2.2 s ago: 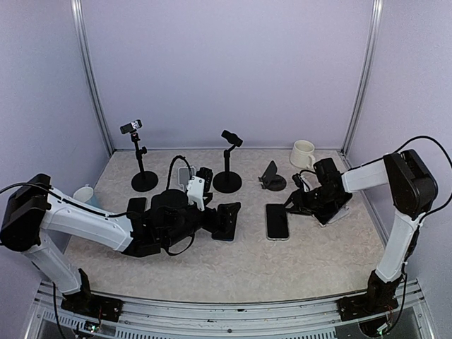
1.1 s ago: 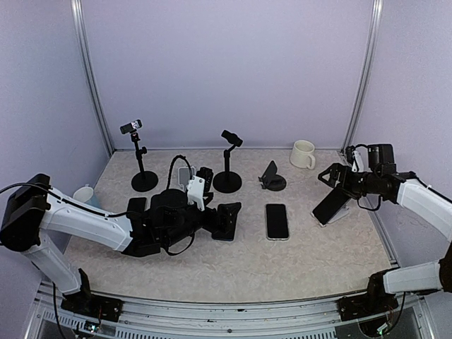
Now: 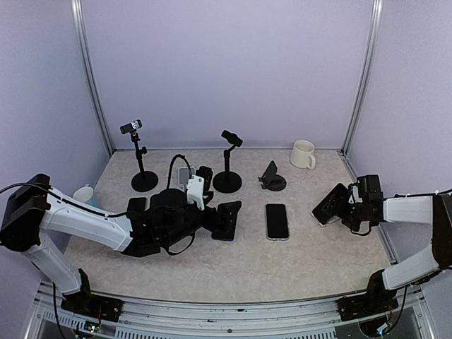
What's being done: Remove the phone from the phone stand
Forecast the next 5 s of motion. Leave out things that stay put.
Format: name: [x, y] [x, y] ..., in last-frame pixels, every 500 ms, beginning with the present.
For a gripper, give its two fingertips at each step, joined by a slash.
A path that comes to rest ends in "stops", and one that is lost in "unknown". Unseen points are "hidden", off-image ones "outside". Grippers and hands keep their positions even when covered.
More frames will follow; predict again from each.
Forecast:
black phone: [331, 204] [331, 202] [324, 193] [319, 186] [319, 184] stops
white folding phone stand: [333, 210] [332, 208] [326, 199] [321, 192] [321, 190] [321, 190] [321, 190] [320, 190] stops
robot's right gripper: [323, 209]/[342, 221] [322, 204]/[339, 215] [319, 199]/[333, 208] [314, 192]/[327, 199] [321, 197]/[334, 205] [338, 197]/[342, 201] [337, 193]/[338, 194] [331, 186]/[331, 186] [321, 177]/[321, 178] [327, 163]/[336, 171] [333, 152]/[346, 161]

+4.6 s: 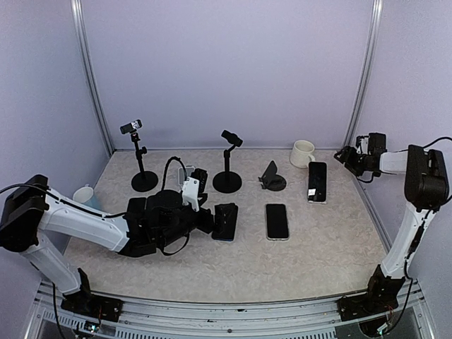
black phone: [317, 182] [317, 182] [317, 182] [317, 182] [317, 182] [317, 182] [316, 180] [315, 177] [314, 177] [314, 177] [315, 172]
robot's right gripper: [334, 156]/[344, 165] [328, 156]/[342, 163] [313, 173]/[333, 179] [306, 187]/[327, 191] [306, 201]/[327, 204] [309, 201]/[326, 204] [307, 198]/[323, 200] [304, 194]/[326, 196] [303, 178]/[324, 182] [306, 177]/[322, 180] [306, 174]/[322, 177]

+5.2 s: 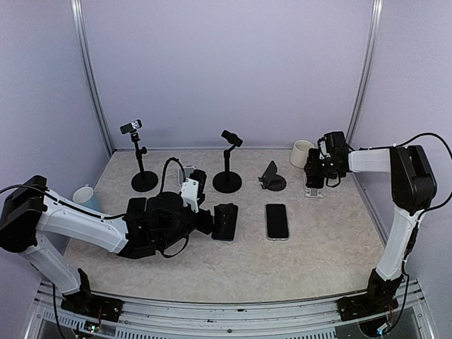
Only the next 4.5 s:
black phone: [315, 168] [322, 154] [327, 187] [322, 206] [319, 215] [317, 218] stops
robot's left gripper: [205, 196]/[232, 206] [205, 196]/[232, 206] [205, 197]/[233, 207] [206, 197]/[234, 207] [206, 197]/[234, 207] [206, 197]/[234, 207] [206, 197]/[234, 207] [203, 197]/[231, 206] [173, 171]/[201, 174] [132, 163]/[156, 158]
robot's right gripper: [306, 169]/[322, 171] [312, 153]/[328, 155] [315, 188]/[331, 190] [310, 209]/[327, 210] [307, 217]/[324, 218] [307, 218]/[325, 219] [306, 217]/[325, 218] [302, 204]/[325, 204] [294, 167]/[316, 167] [287, 170]/[306, 168]

